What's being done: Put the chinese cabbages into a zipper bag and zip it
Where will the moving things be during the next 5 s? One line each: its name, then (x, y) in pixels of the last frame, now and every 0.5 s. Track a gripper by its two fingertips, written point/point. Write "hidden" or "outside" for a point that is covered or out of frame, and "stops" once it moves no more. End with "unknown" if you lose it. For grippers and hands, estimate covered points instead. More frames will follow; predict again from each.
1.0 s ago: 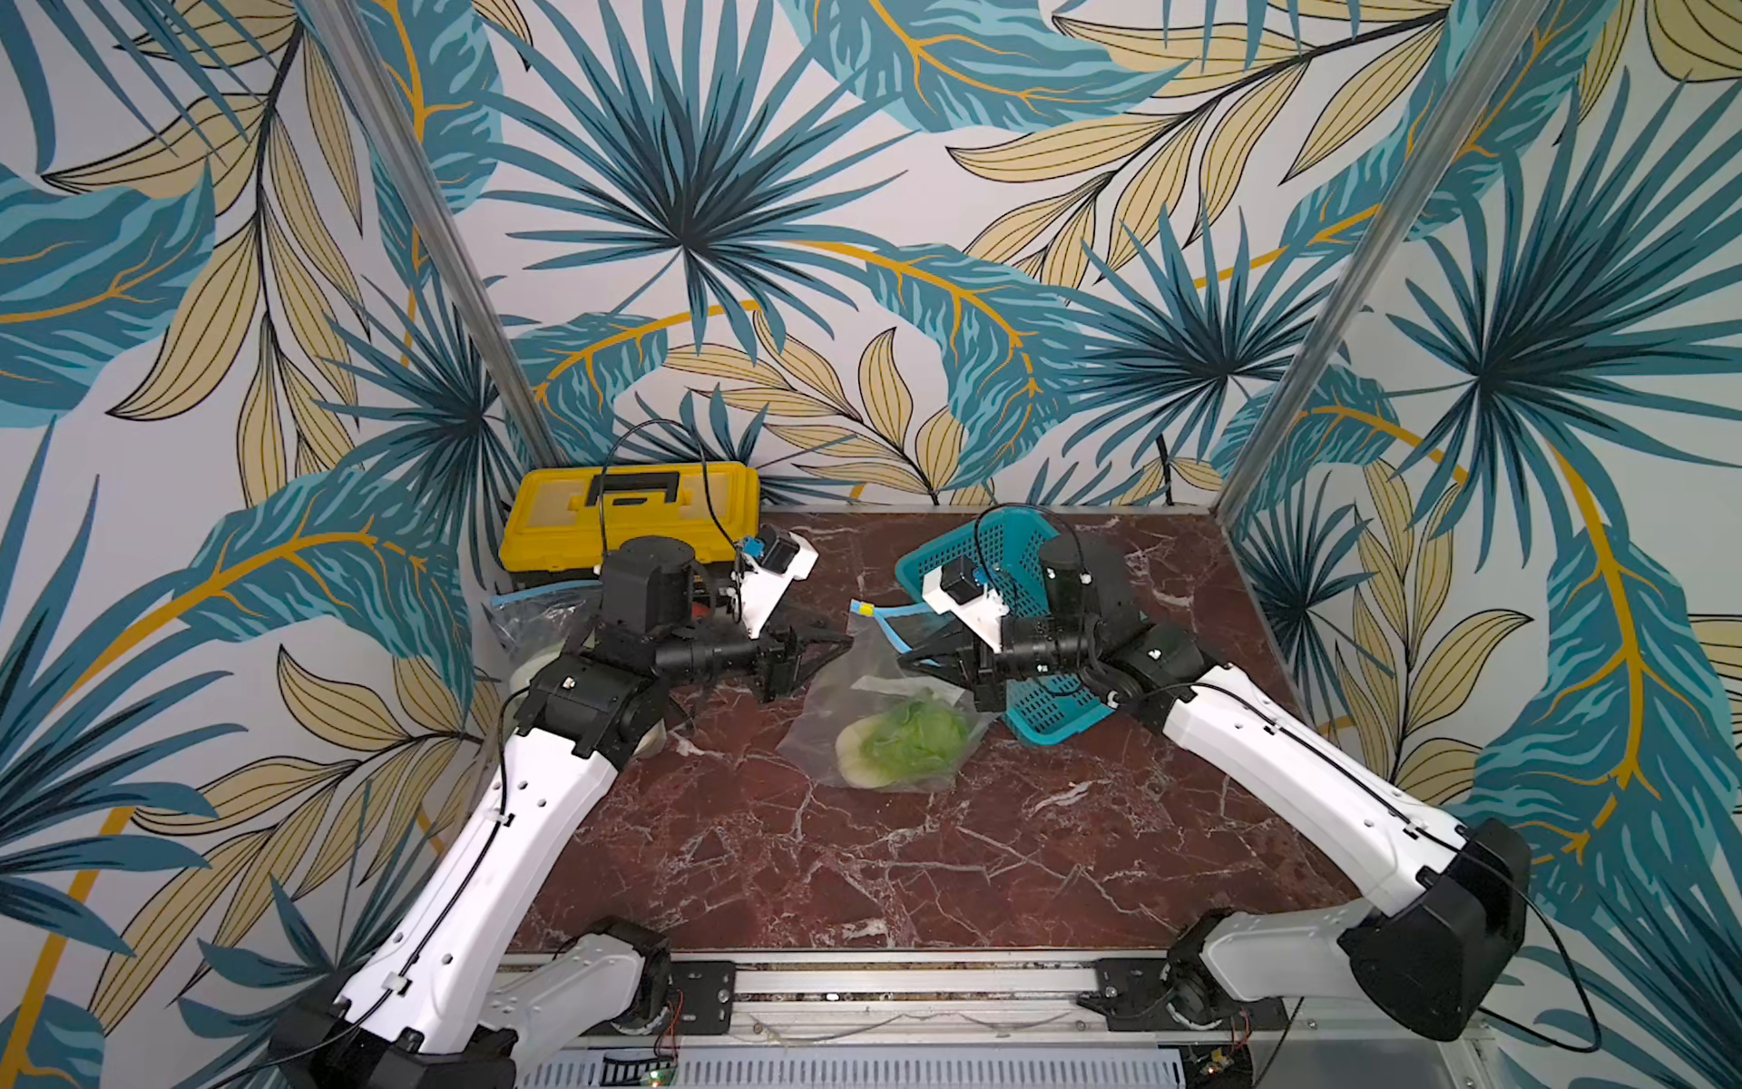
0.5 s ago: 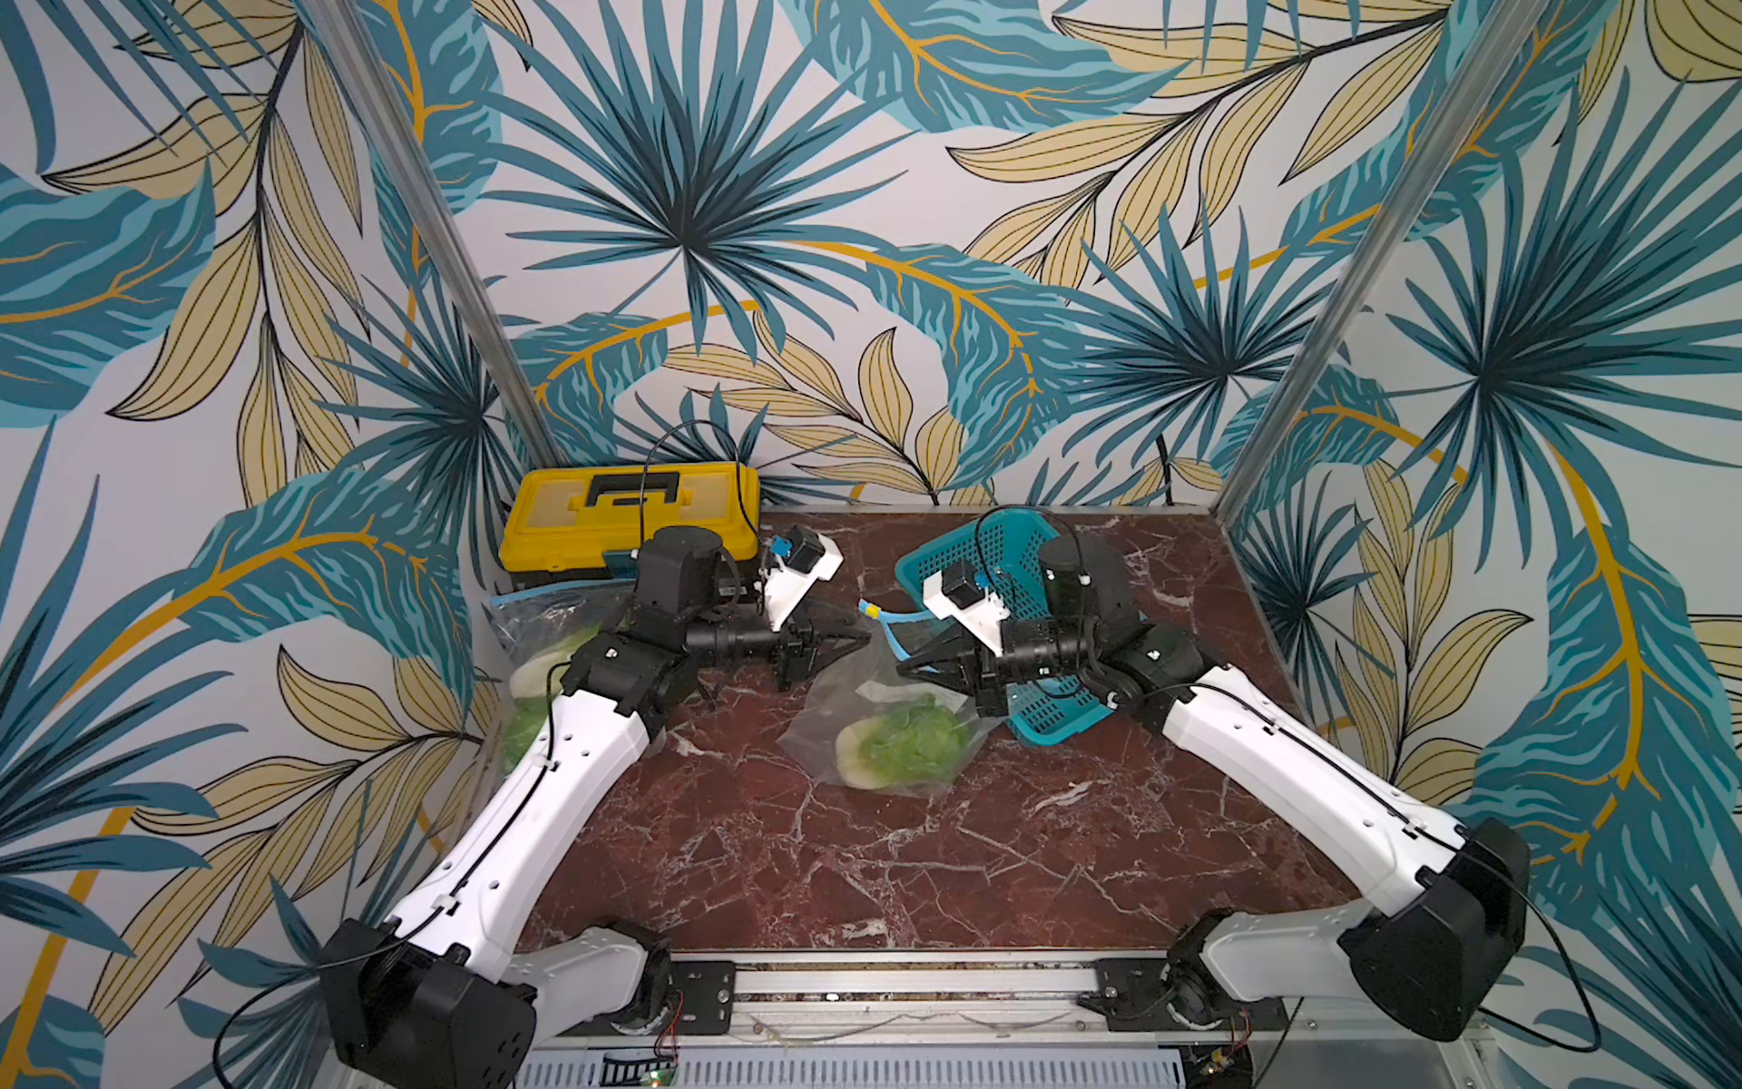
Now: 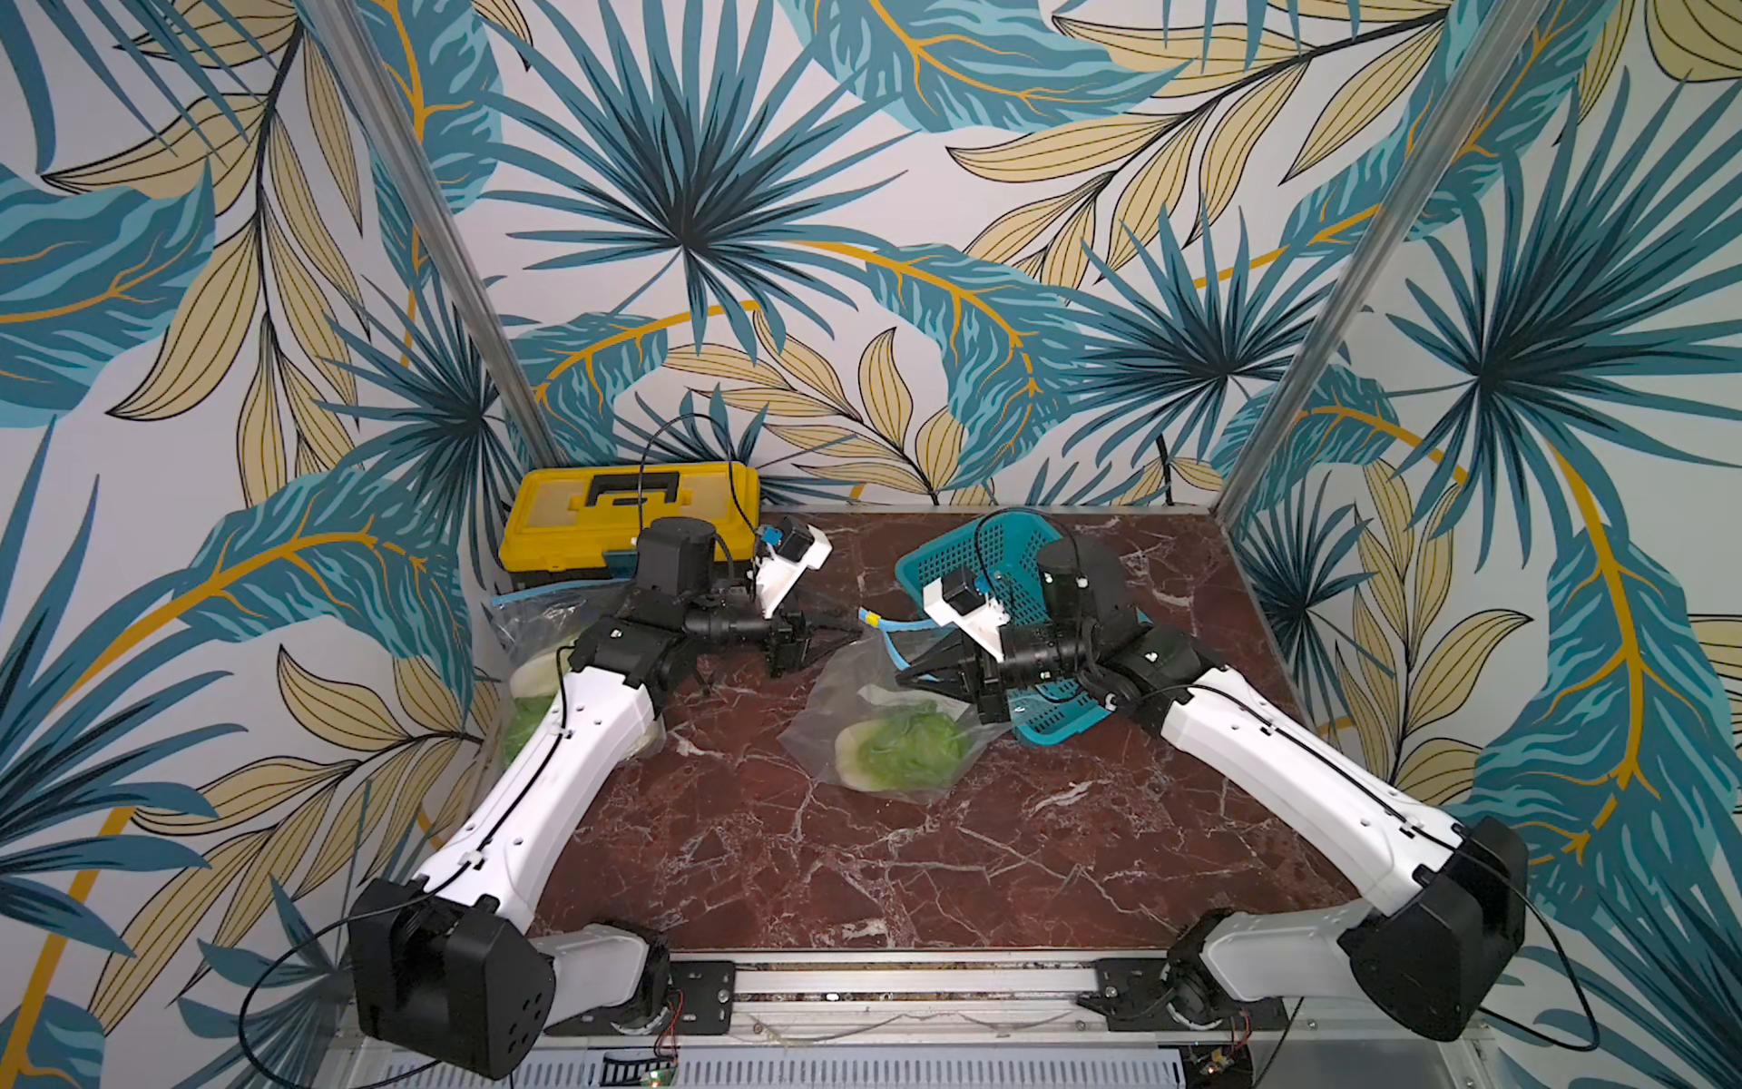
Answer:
clear zipper bag with chinese cabbage: (890, 719) (889, 718) (879, 711) (877, 700) (880, 718) (888, 715) (885, 716) (871, 713) (825, 702) (808, 702) (789, 689)
left gripper: (860, 621)/(860, 634) (875, 634)/(873, 647) (869, 627)/(869, 638) (871, 615)/(871, 626) (871, 629)/(871, 640) (871, 629)/(871, 640) (871, 629)/(871, 640) (868, 629)/(868, 640) (822, 607)/(822, 618) (789, 596)/(789, 607) (743, 580)/(740, 602)
right gripper: (901, 670)/(901, 681) (901, 674)/(901, 685) (903, 674)/(903, 685) (895, 616)/(896, 627) (876, 621)/(879, 634) (873, 621)/(876, 634) (871, 621)/(874, 634) (896, 632)/(898, 645) (961, 659)/(964, 672) (939, 651)/(945, 664) (955, 602)/(972, 626)

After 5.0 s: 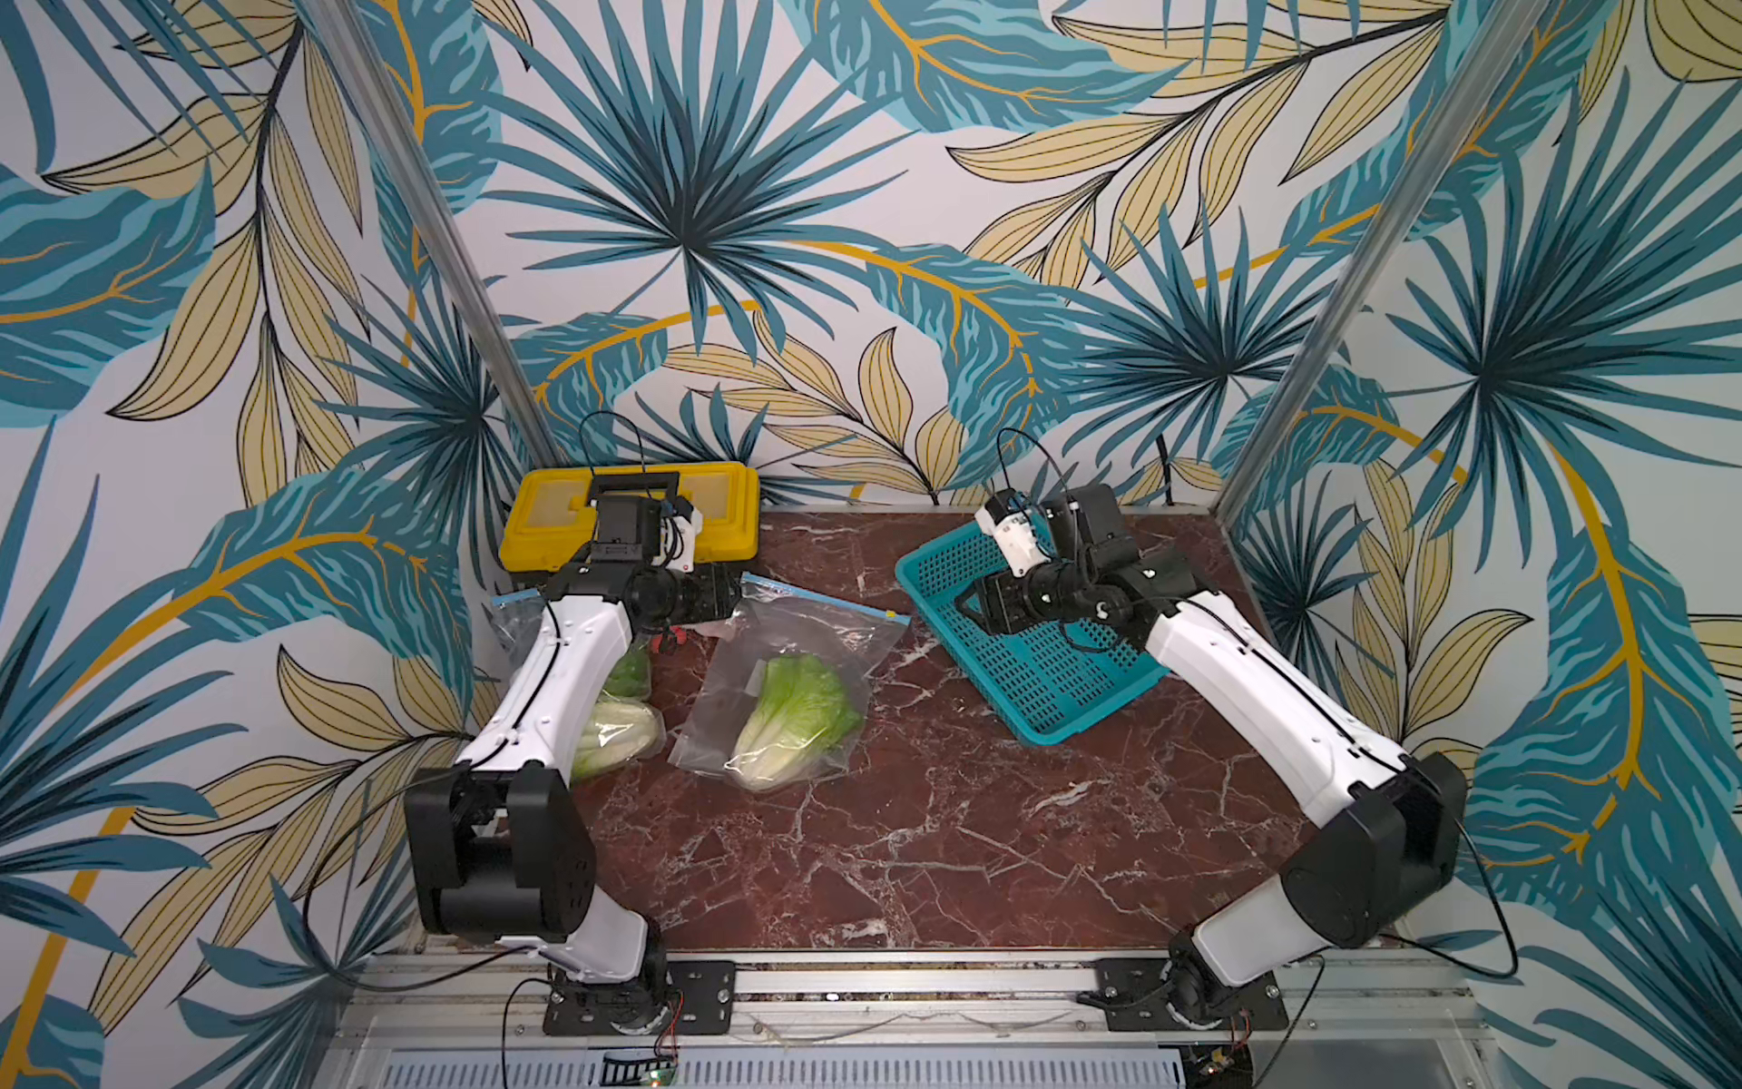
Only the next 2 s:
left gripper: (743, 580)/(740, 602) (692, 644)/(712, 655) (635, 679)/(670, 685) (670, 653)/(702, 663) (675, 651)/(707, 659)
right gripper: (955, 602)/(972, 626) (1095, 653)/(1120, 661) (1107, 677)/(1135, 687) (1097, 668)/(1125, 681) (1097, 667)/(1124, 681)

